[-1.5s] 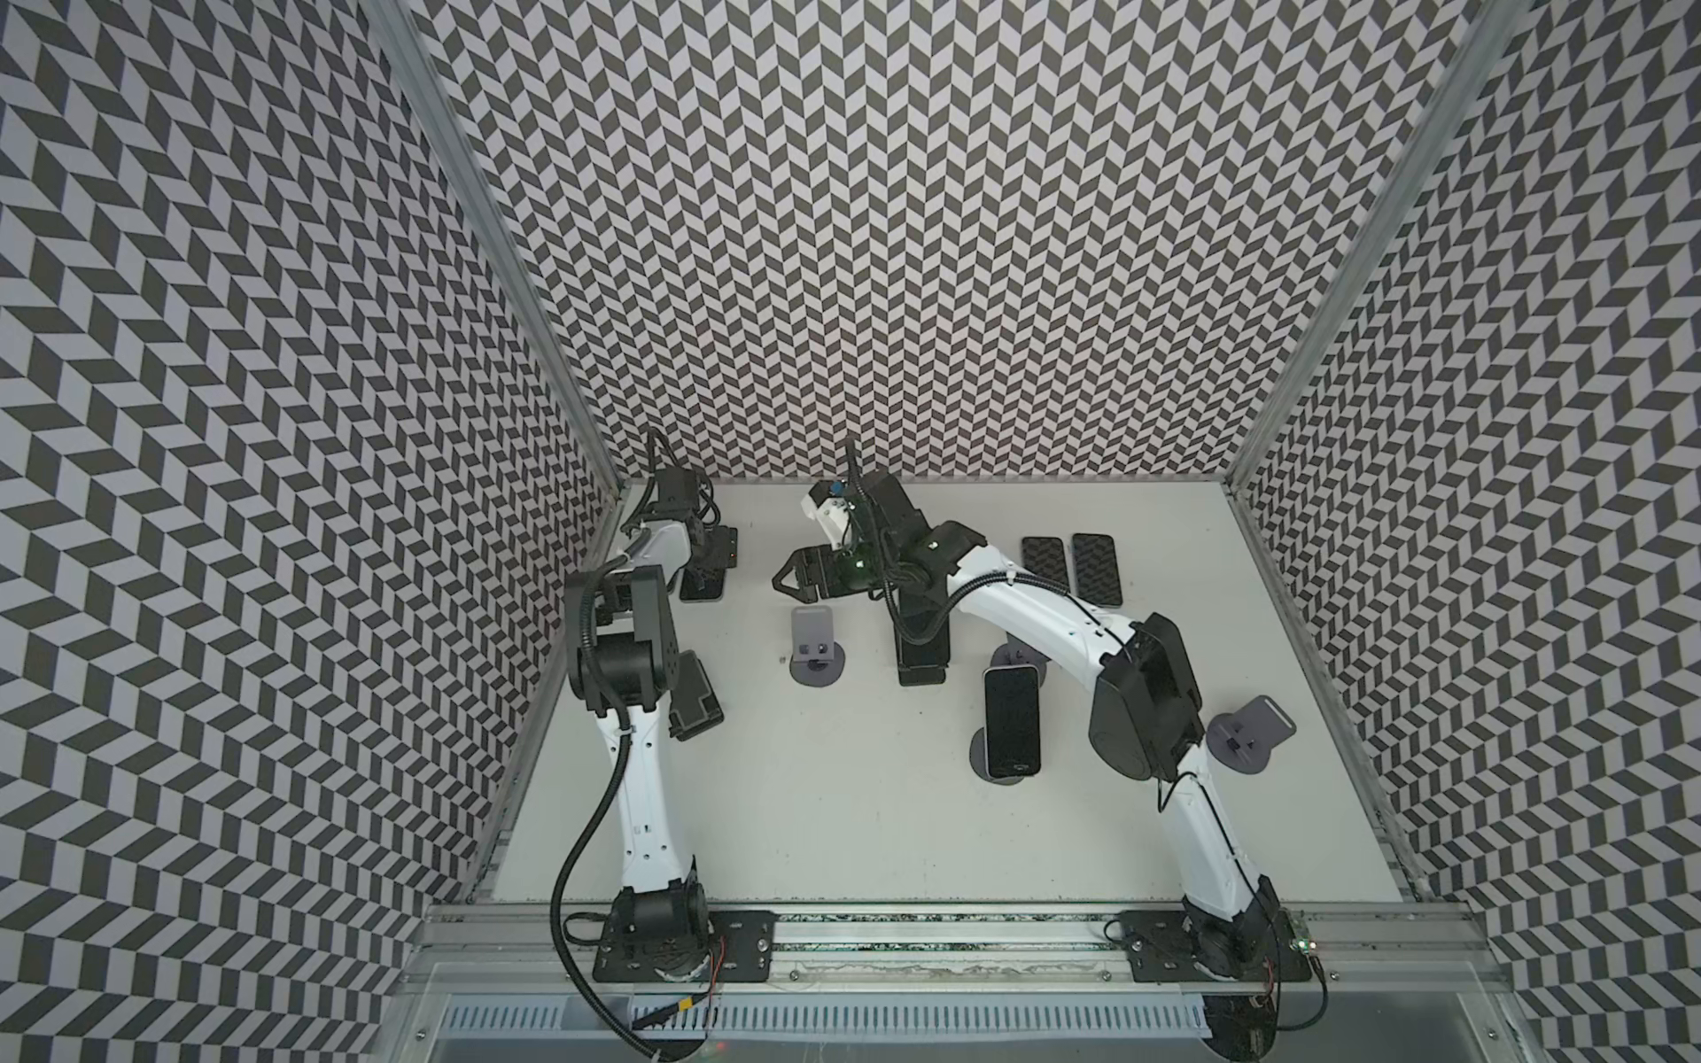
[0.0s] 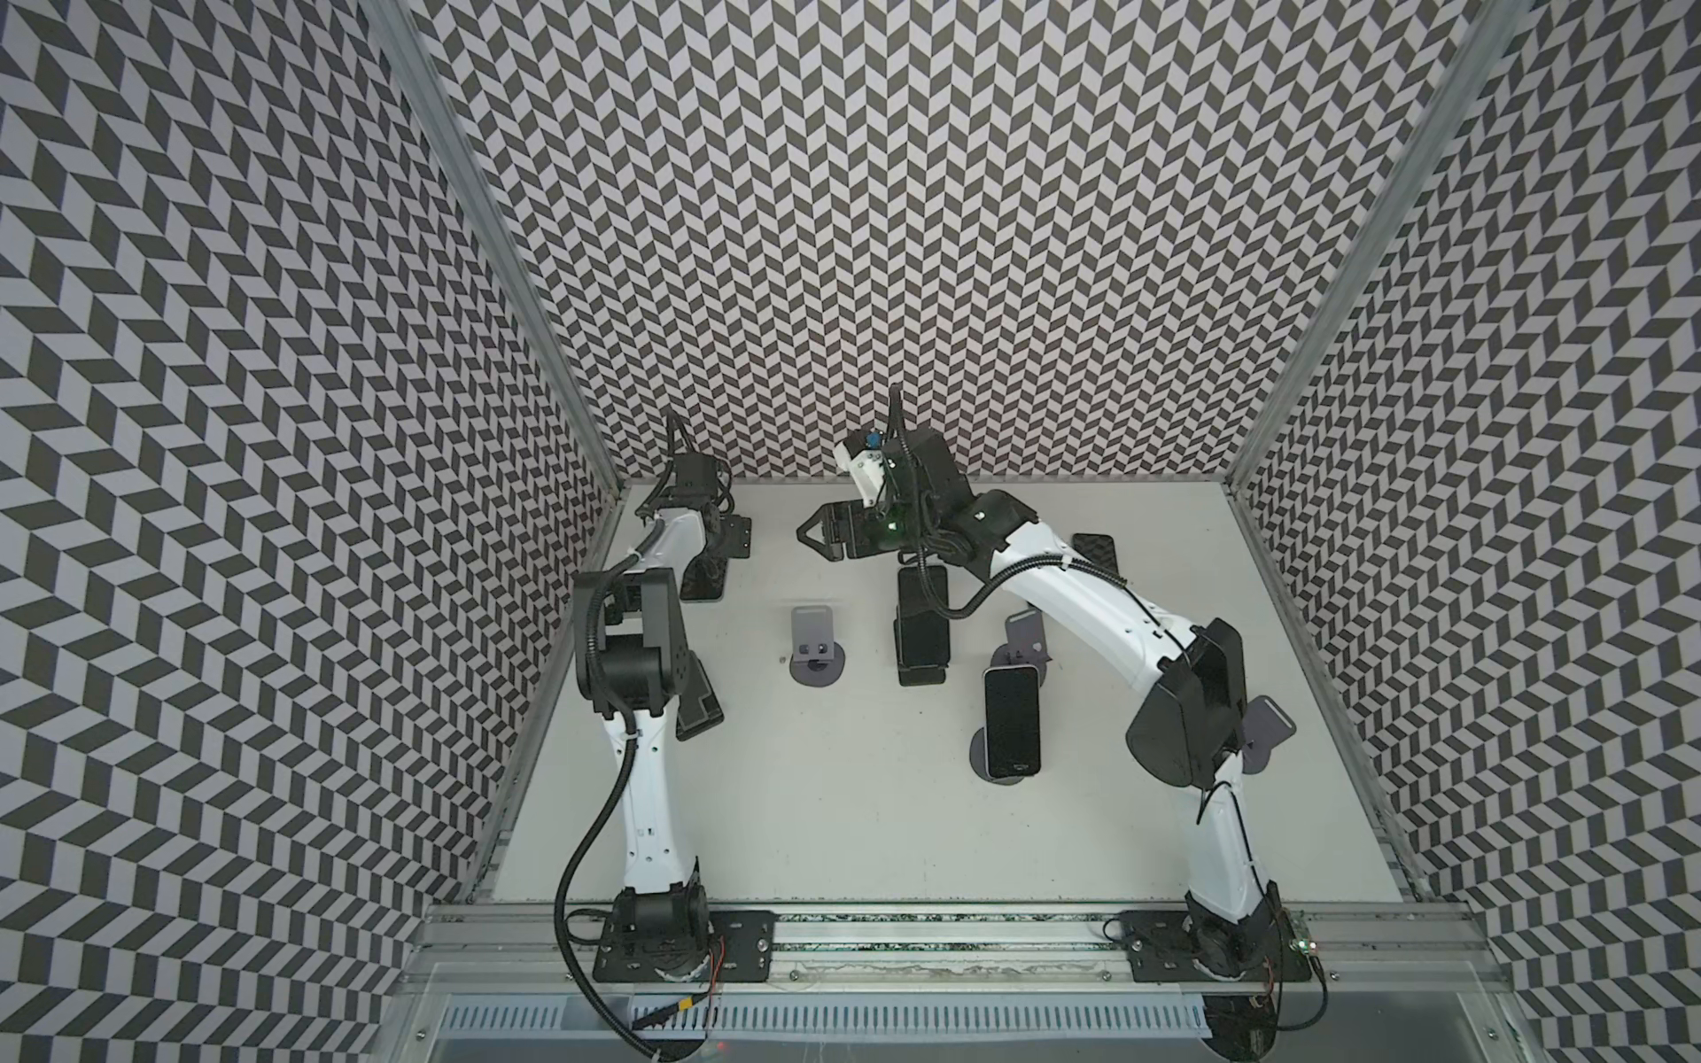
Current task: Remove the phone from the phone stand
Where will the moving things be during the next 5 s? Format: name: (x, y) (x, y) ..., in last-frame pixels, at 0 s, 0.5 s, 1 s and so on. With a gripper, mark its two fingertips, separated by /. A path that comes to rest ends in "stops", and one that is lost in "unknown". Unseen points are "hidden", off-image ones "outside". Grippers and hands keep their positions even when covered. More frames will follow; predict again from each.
robot's left gripper: (691, 539)/(741, 542) (731, 488)/(786, 494) (787, 530)/(844, 544) (841, 574)/(892, 603) (876, 624)/(918, 671) (894, 665)/(925, 725) (922, 705)/(946, 772) (926, 746)/(945, 818) (915, 736)/(940, 804) stops
robot's right gripper: (798, 534)/(837, 528) (838, 547)/(881, 536) (918, 584)/(963, 574) (951, 614)/(999, 607) (967, 641)/(1015, 635) (972, 657)/(1021, 655) (1002, 668)/(1056, 672) (997, 719)/(1053, 725) (990, 721)/(1048, 728) stops

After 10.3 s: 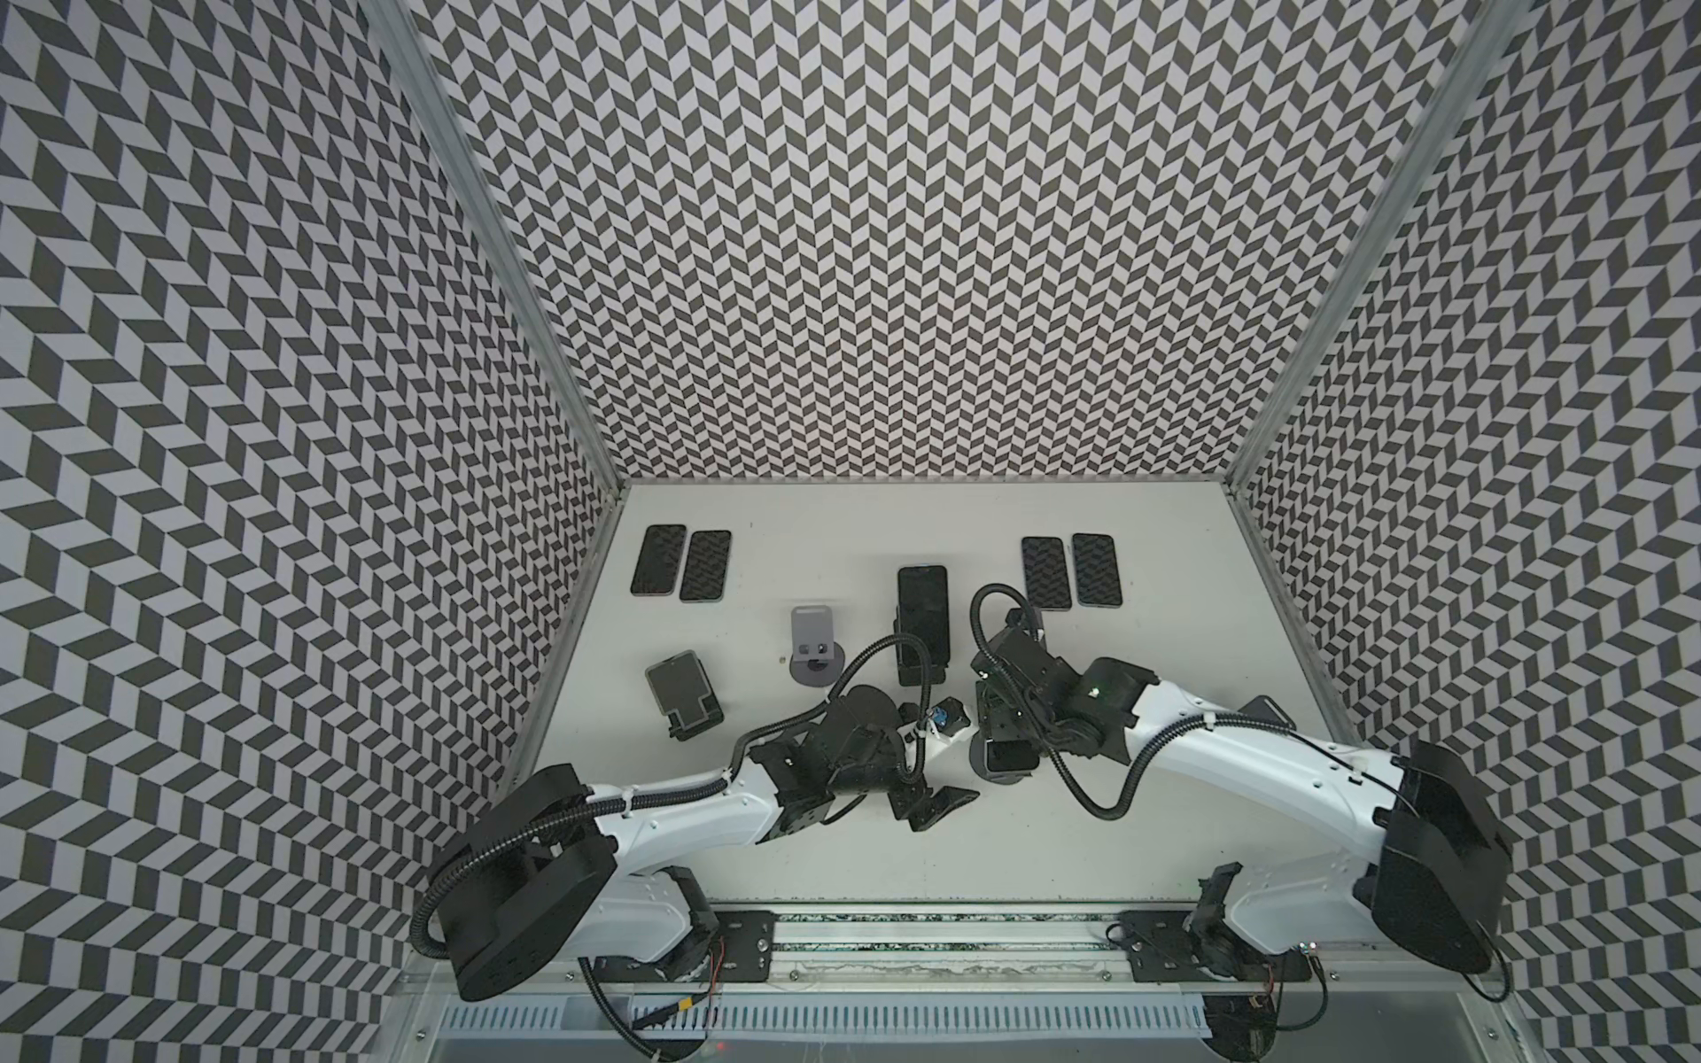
black smartphone: (1010, 715) (1010, 712) (1035, 676) (1060, 640) (1085, 640) (1109, 640) (1113, 643) (1115, 646) (1113, 662) stops
robot's left gripper: (952, 736)/(977, 797) (960, 725)/(985, 786) (976, 695)/(1004, 757) (987, 675)/(1017, 736) (1016, 648)/(1046, 708) (1045, 626)/(1076, 684) (1046, 609)/(1084, 661) (1042, 613)/(1081, 662) (1034, 613)/(1074, 660) (1025, 604)/(1067, 649) (1037, 589)/(1077, 635)
robot's right gripper: (983, 702)/(1036, 700) (982, 701)/(1035, 698) (993, 674)/(1047, 674) (1037, 622)/(1091, 627) (1081, 606)/(1135, 612) (1088, 624)/(1141, 629) (1088, 630)/(1139, 634) (1089, 625)/(1139, 629) (1088, 649)/(1137, 652) (1084, 655)/(1133, 658) (1082, 639)/(1130, 642)

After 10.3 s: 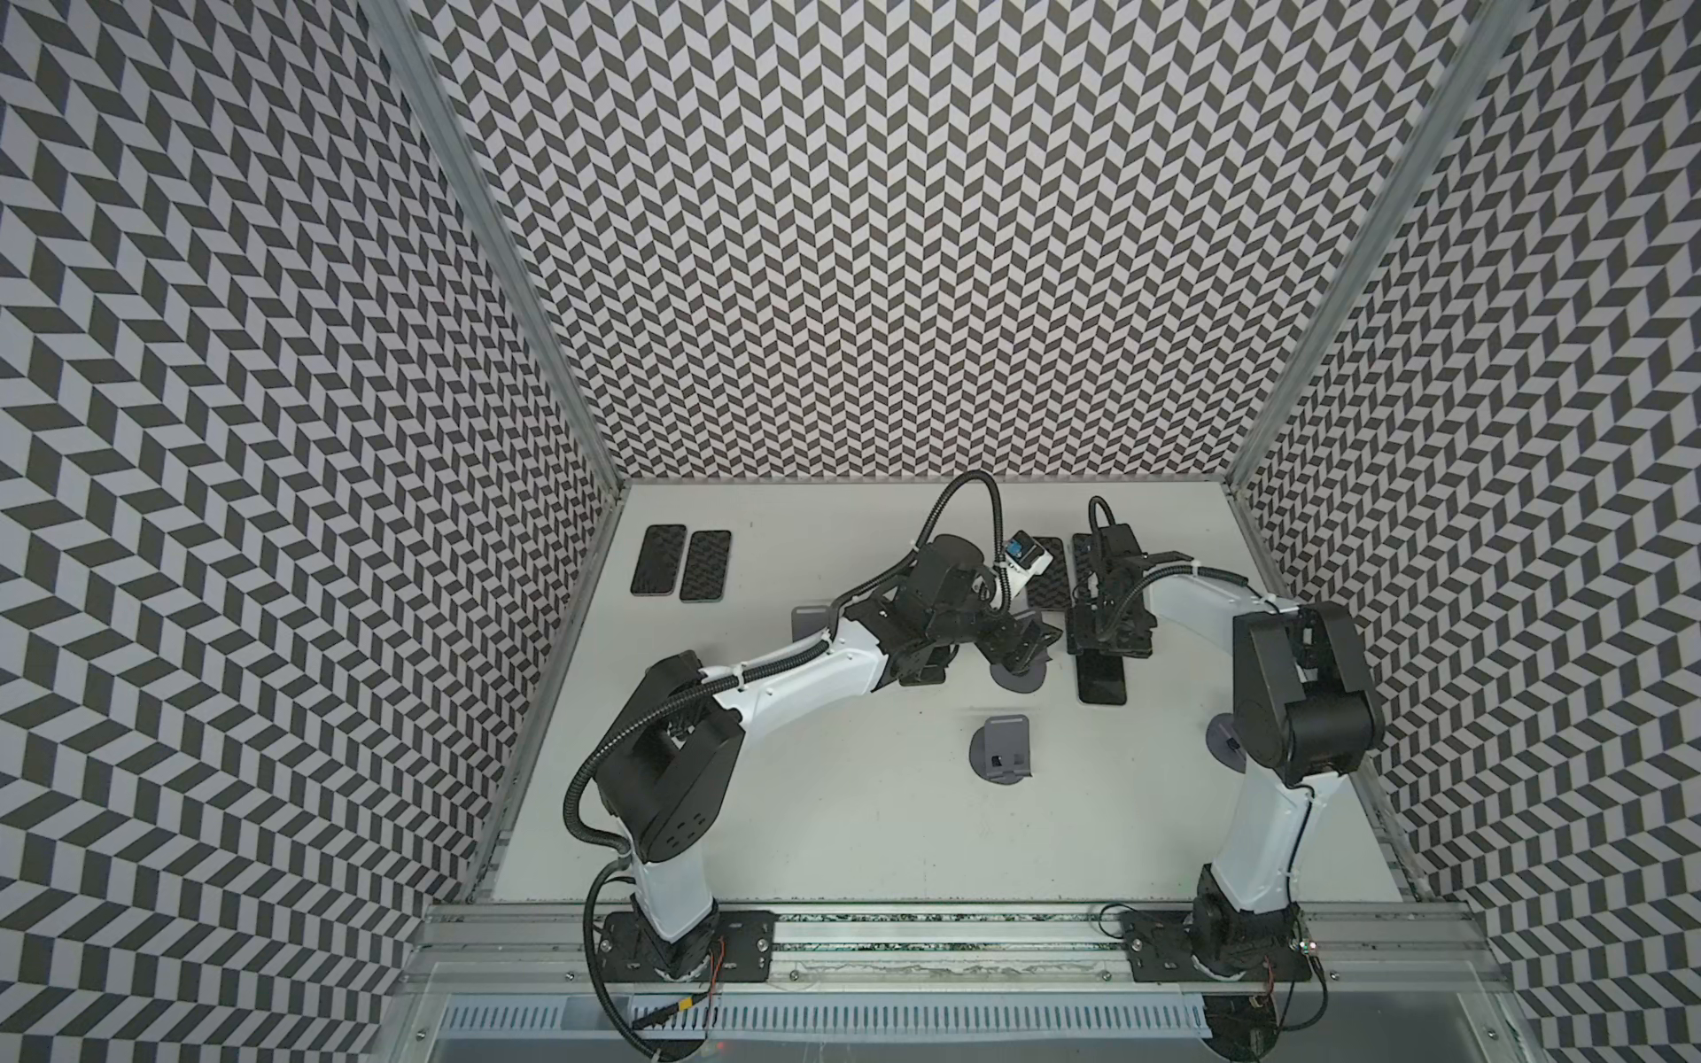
robot's left gripper: (1023, 593)/(1061, 635) (1022, 593)/(1061, 635) (1022, 594)/(1061, 635) (1022, 595)/(1061, 637) (1021, 586)/(1061, 629) (1011, 580)/(1053, 623) (986, 584)/(1033, 621) (954, 582)/(1008, 605) (925, 581)/(983, 594) (919, 585)/(978, 590) (910, 594)/(969, 597)
robot's right gripper: (1073, 649)/(1118, 651) (1072, 647)/(1118, 650) (1070, 643)/(1118, 646) (1067, 641)/(1122, 645) (1070, 635)/(1128, 639) (1076, 601)/(1136, 608) (1033, 594)/(1089, 596) (1025, 594)/(1074, 600) (1005, 605)/(1045, 611) (1001, 616)/(1041, 621) (993, 628)/(1031, 631)

